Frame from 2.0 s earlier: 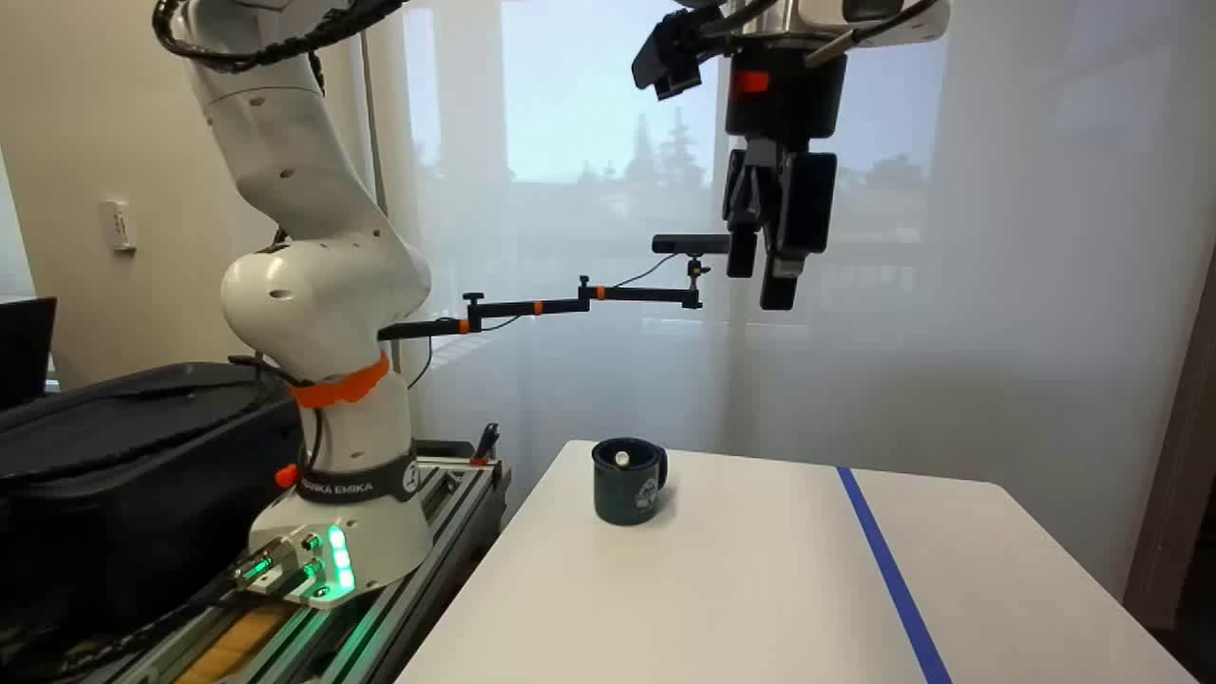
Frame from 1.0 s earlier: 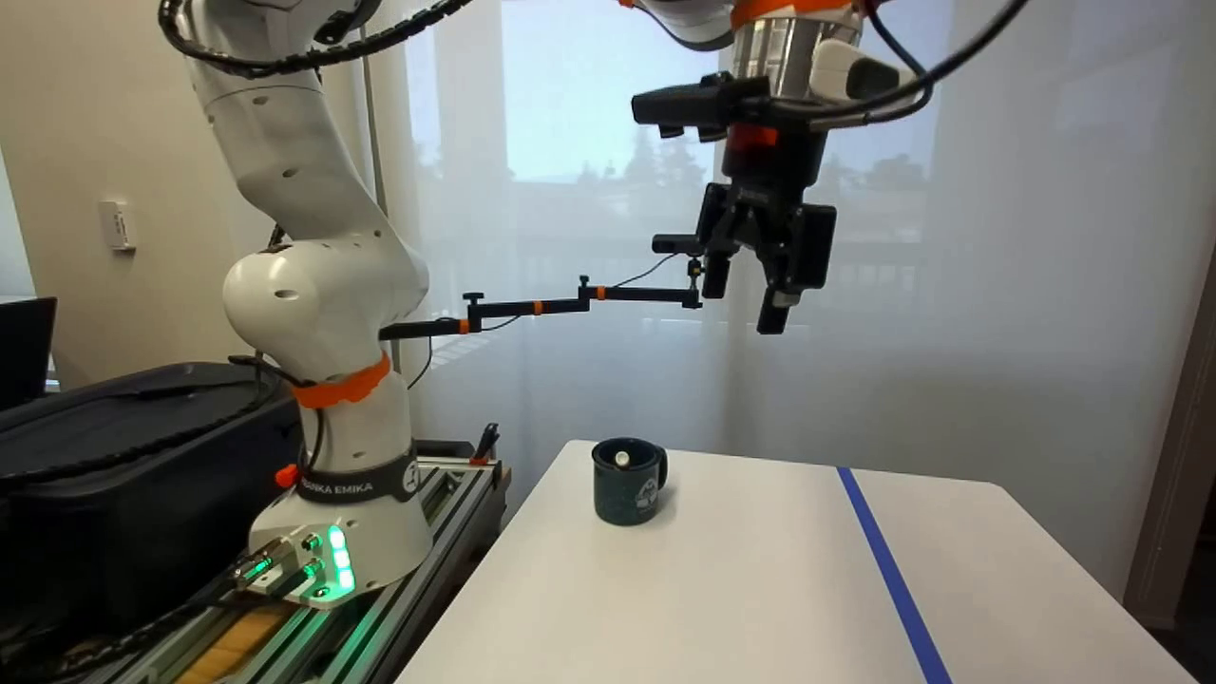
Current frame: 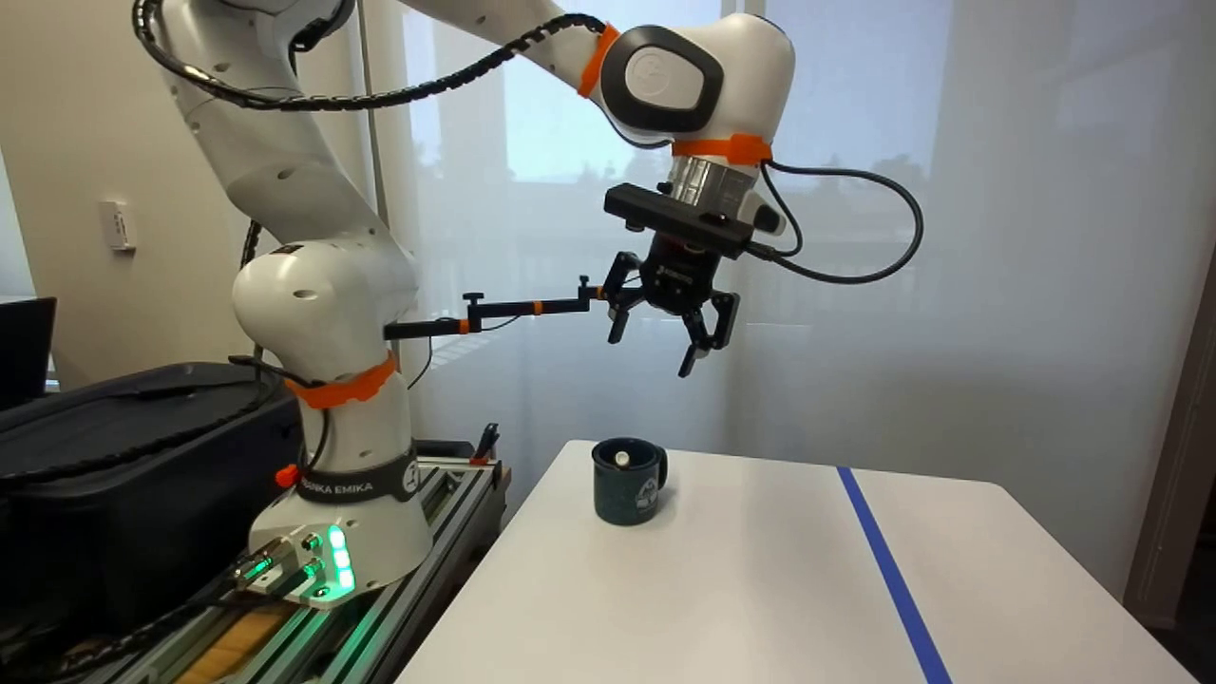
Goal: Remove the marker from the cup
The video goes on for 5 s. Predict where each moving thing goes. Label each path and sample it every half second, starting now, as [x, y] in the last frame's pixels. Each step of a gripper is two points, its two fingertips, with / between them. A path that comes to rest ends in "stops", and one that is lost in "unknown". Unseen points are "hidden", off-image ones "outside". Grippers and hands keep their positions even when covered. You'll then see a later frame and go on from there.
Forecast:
gripper: [681, 376]/[616, 345] [693, 392]/[629, 361] [680, 413]/[620, 383] [649, 431]/[589, 409] [674, 409]/[612, 400] [676, 412]/[615, 404] [673, 428]/[612, 419] [671, 447]/[611, 437] [664, 461]/[609, 451] [657, 464]/[616, 457] [657, 462]/[620, 457]

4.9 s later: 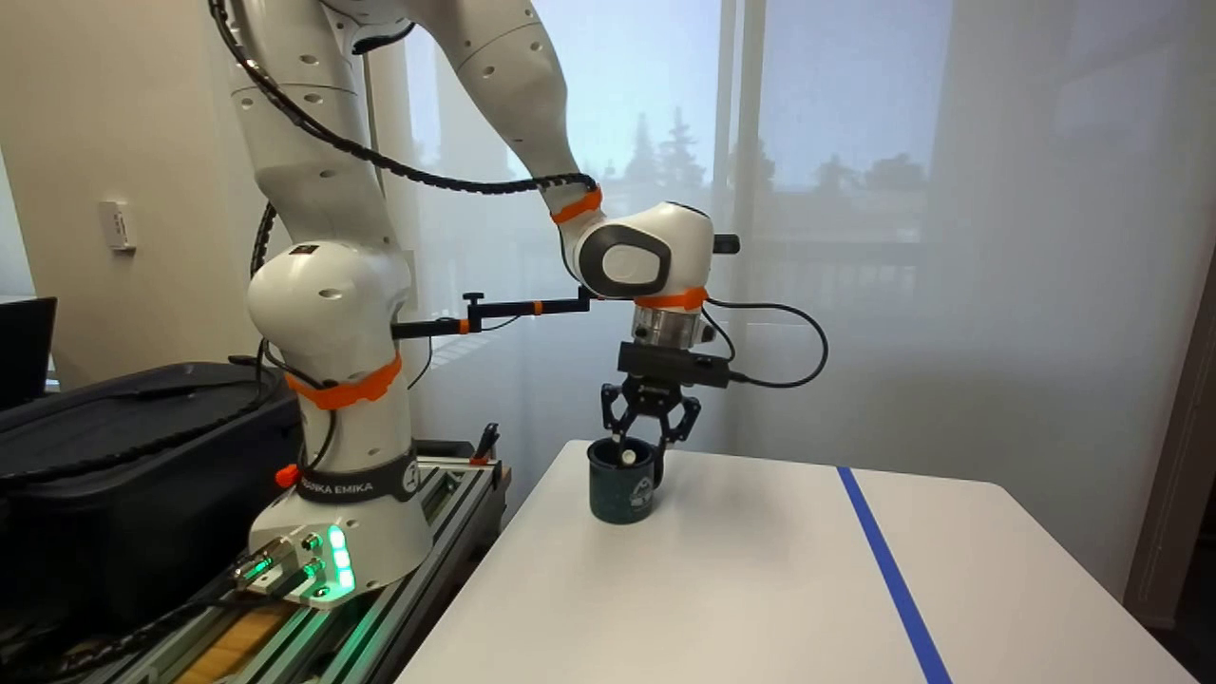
red and white marker: [623, 475] [623, 475] [621, 469] [620, 472] [621, 471] [622, 468] [626, 458] [629, 438] [633, 412] [659, 396] [722, 427]
gripper: [657, 462]/[620, 457] [656, 462]/[626, 458] [649, 463]/[637, 462] [658, 461]/[628, 457] [659, 456]/[622, 452] [654, 455]/[625, 452] [648, 451]/[633, 449] [646, 446]/[633, 445] [635, 416]/[621, 414] [659, 381]/[643, 379] [730, 406]/[713, 406]

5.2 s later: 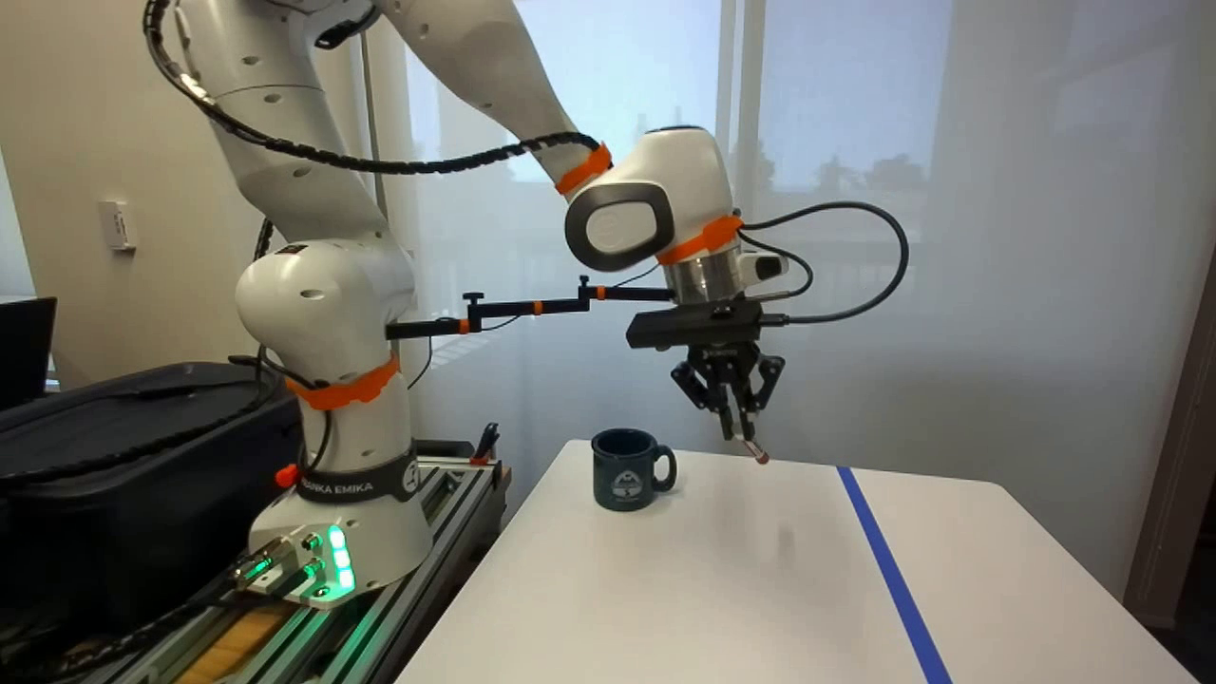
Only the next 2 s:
red and white marker: [747, 439] [750, 511] [764, 536] [777, 546] [798, 552]
gripper: [748, 439]/[732, 439] [748, 526]/[732, 523] [764, 550]/[748, 546] [780, 519]/[731, 509] [788, 446]/[721, 435]

